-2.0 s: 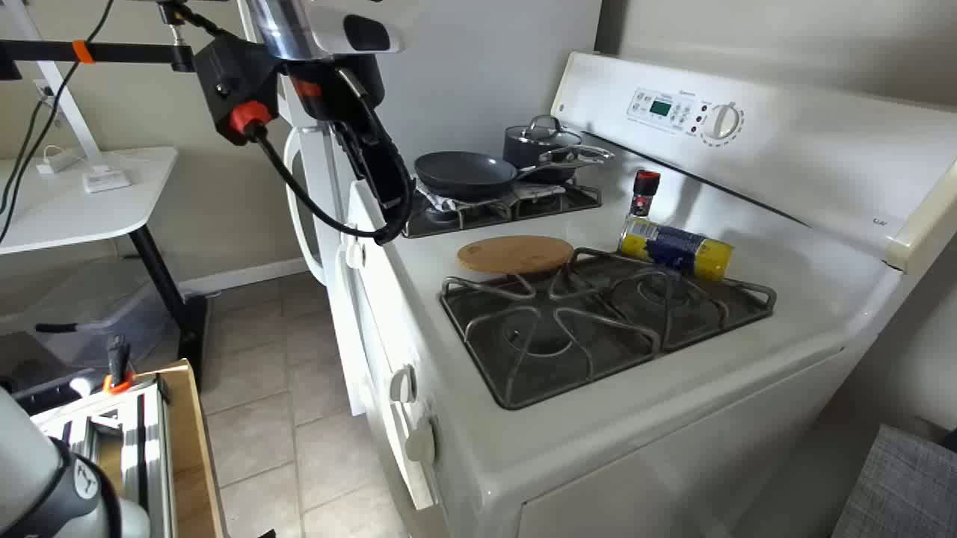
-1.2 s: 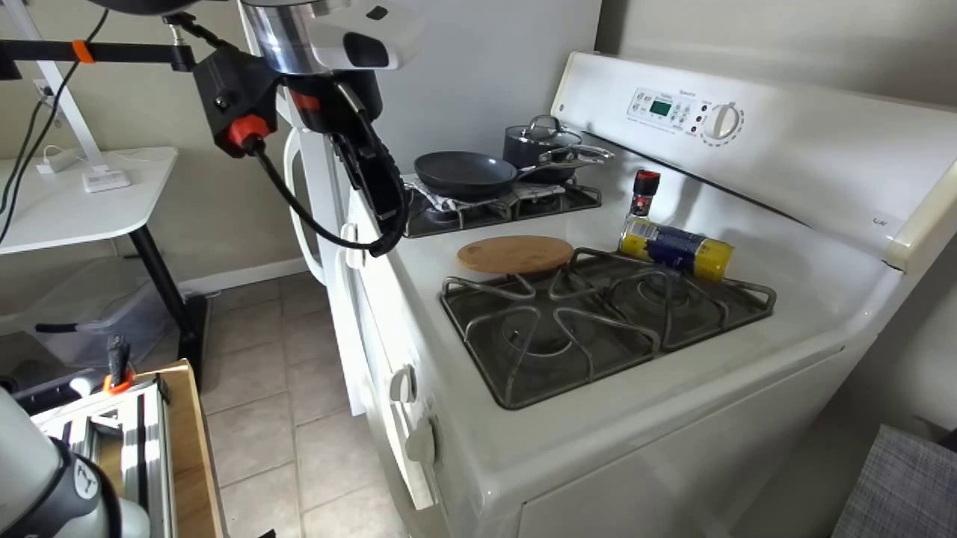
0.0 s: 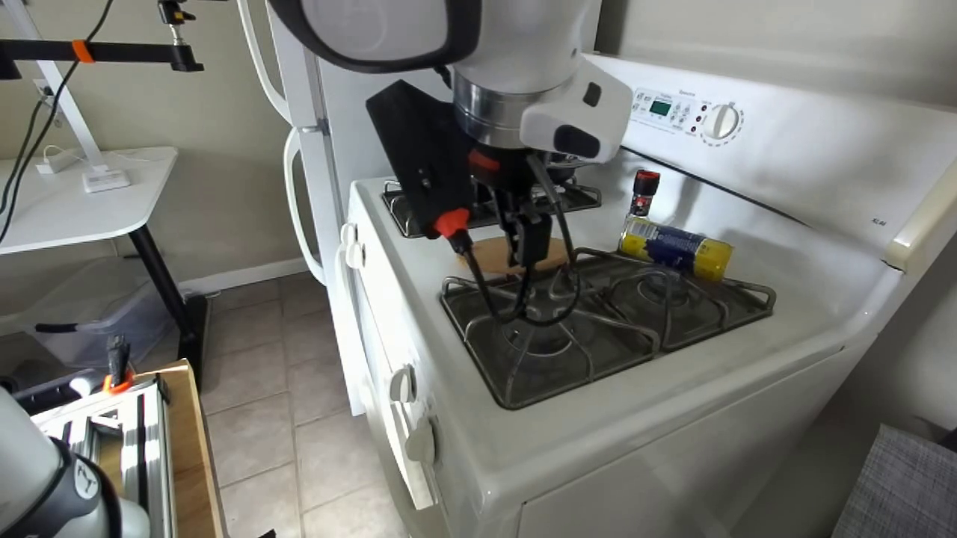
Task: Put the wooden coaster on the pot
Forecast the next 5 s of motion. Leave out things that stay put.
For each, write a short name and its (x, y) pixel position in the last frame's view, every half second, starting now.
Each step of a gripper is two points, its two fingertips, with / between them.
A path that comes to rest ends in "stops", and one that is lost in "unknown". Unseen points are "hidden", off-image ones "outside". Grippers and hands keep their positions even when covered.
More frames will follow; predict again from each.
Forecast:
round wooden coaster: (514, 254) (514, 254) (514, 254) (514, 254) (514, 252) (514, 248) (513, 246) (513, 243) (512, 241) (510, 233) (518, 226)
gripper: (514, 263)/(483, 207) (558, 269)/(528, 214) (528, 267)/(508, 213) (534, 282)/(518, 229) (529, 280)/(514, 228) (534, 264)/(519, 213) (541, 272)/(526, 222) (536, 281)/(522, 231) (526, 273)/(516, 222) (501, 251)/(500, 199) (526, 247)/(524, 214)

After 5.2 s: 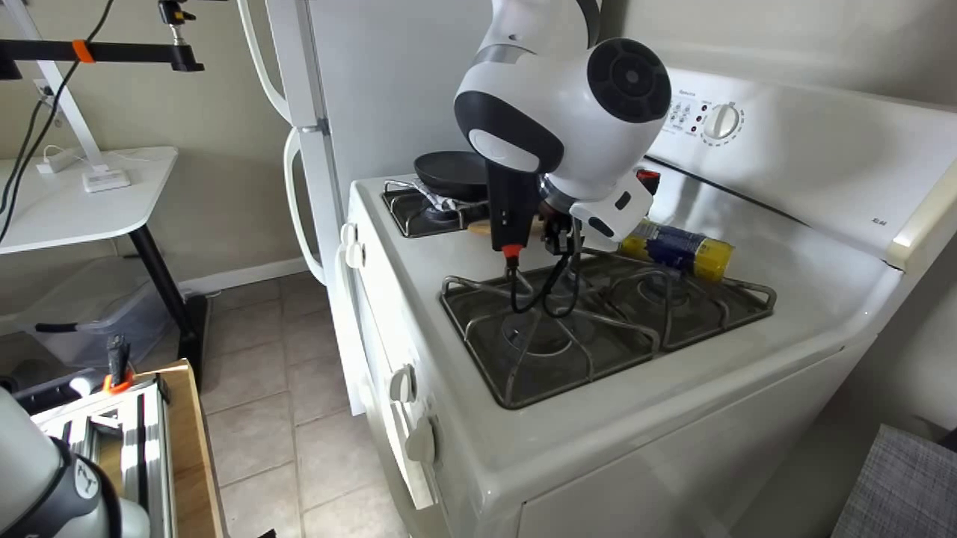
round wooden coaster: (525, 226) (523, 216) (537, 196) (556, 107) (549, 63) (570, 58) (591, 53) (586, 62) (567, 89) (562, 107) (564, 117)
gripper: (544, 241)/(542, 222) (544, 224)/(543, 218) (572, 199)/(570, 192) (605, 102)/(603, 92) (589, 58)/(588, 48) (599, 43)/(598, 34) (619, 41)/(620, 33) (612, 54)/(613, 46) (583, 89)/(583, 82) (581, 113)/(581, 107) (580, 118)/(580, 112)

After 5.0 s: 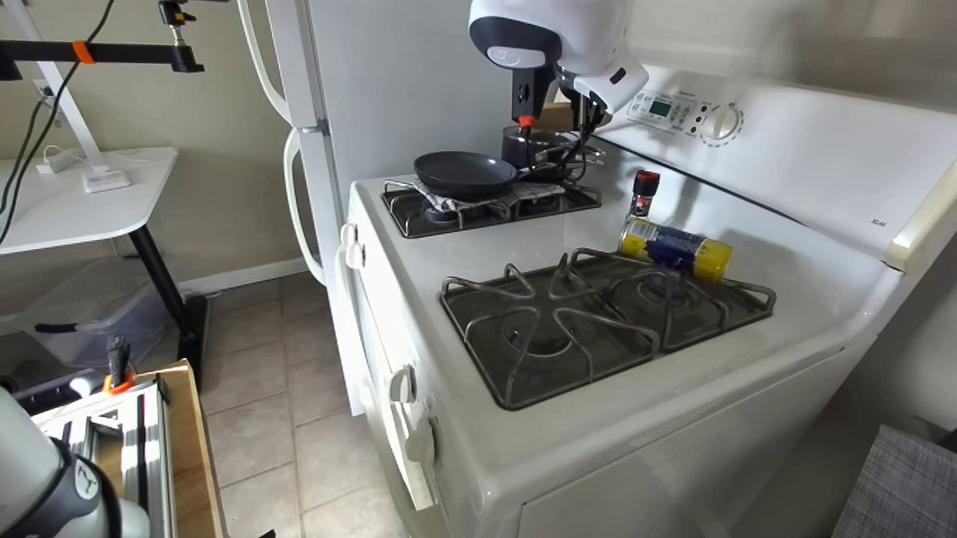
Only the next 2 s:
round wooden coaster: (564, 117) (561, 128) (562, 134) stops
gripper: (580, 118)/(580, 112) (575, 138)/(576, 106) (583, 143)/(584, 100) (598, 129)/(600, 84) (602, 103)/(593, 56)

